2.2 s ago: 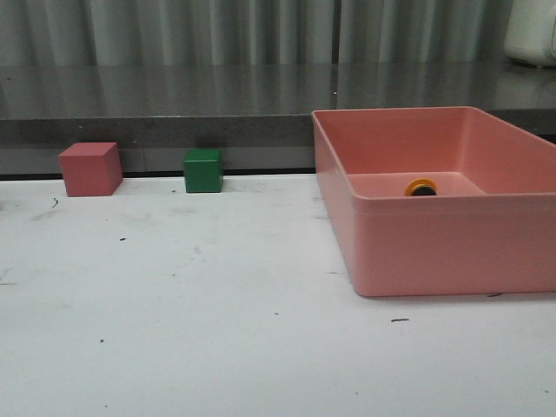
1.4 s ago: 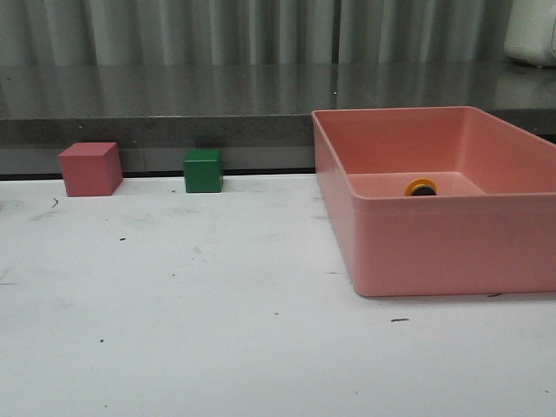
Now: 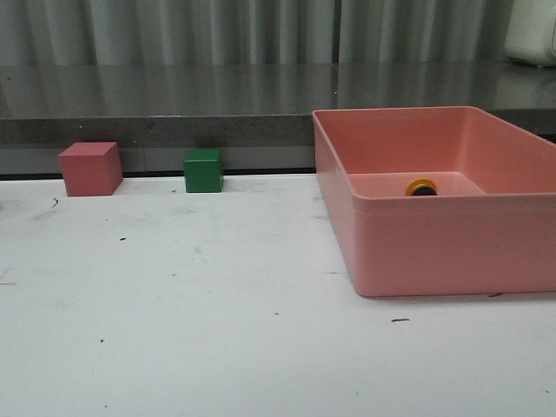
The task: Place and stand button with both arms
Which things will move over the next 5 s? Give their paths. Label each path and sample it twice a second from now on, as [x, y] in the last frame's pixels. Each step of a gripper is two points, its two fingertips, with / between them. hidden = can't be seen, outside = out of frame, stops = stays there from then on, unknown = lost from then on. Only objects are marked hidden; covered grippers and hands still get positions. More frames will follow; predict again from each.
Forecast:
yellow-capped push button: [427, 207] [427, 207] [427, 207] [427, 207] [427, 207] [427, 207] [427, 207] [427, 207] [431, 206] [406, 183] [329, 124]
robot's right gripper: outside outside outside outside outside [492, 59]/outside [421, 158]/[472, 156] [408, 201]/[458, 200] [418, 219]/[452, 219] [420, 183]/[453, 185] [352, 99]/[389, 102]

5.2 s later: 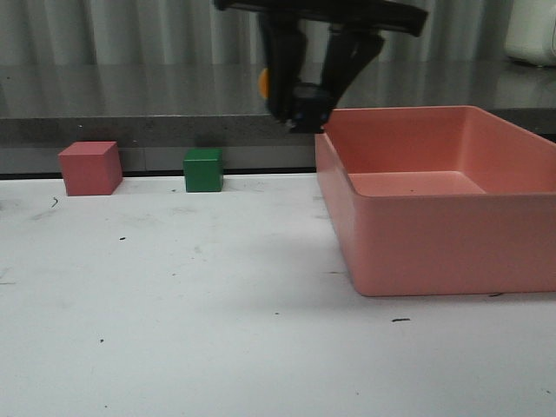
yellow-capped push button: [297, 100] [201, 203] [161, 257] [161, 271] stops
robot's right gripper: [273, 112]/[313, 115] [154, 249]/[200, 247] [136, 271]/[178, 275] [136, 292]/[187, 296] [143, 203]/[204, 192] outside outside outside outside stops

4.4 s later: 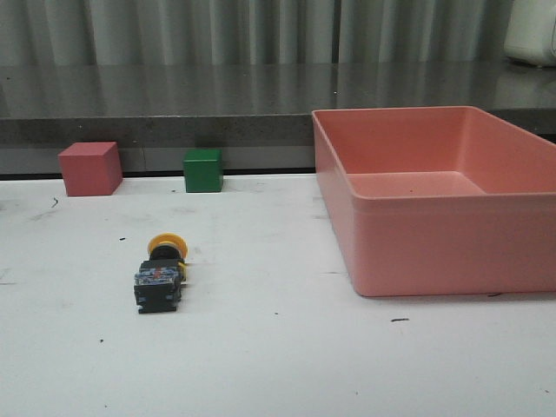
yellow-capped push button: [161, 274] [161, 274] [161, 274] [161, 274] [161, 274] [161, 274] [156, 266] [119, 183] [27, 112] hidden hidden
robot's left gripper: outside outside outside/[12, 64] [77, 152]/[136, 154] [115, 199]/[172, 200] [128, 275]/[186, 273] [149, 270]/[180, 269] [135, 194]/[164, 195] [8, 87]/[43, 92] outside outside

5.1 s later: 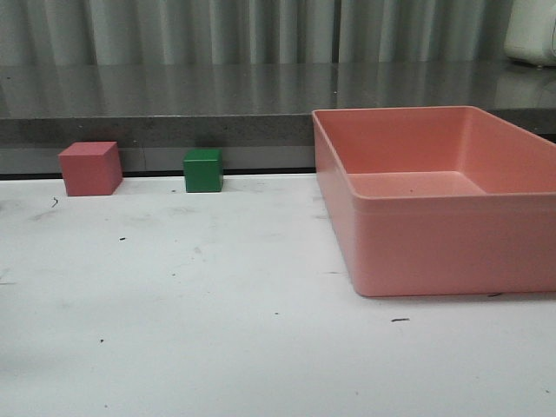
yellow-capped push button: hidden hidden hidden [7, 225] [15, 245] stops
robot's left gripper: outside outside outside/[0, 186] outside/[30, 240] [19, 247]/[49, 245] outside/[49, 255] outside/[16, 220] outside outside outside outside

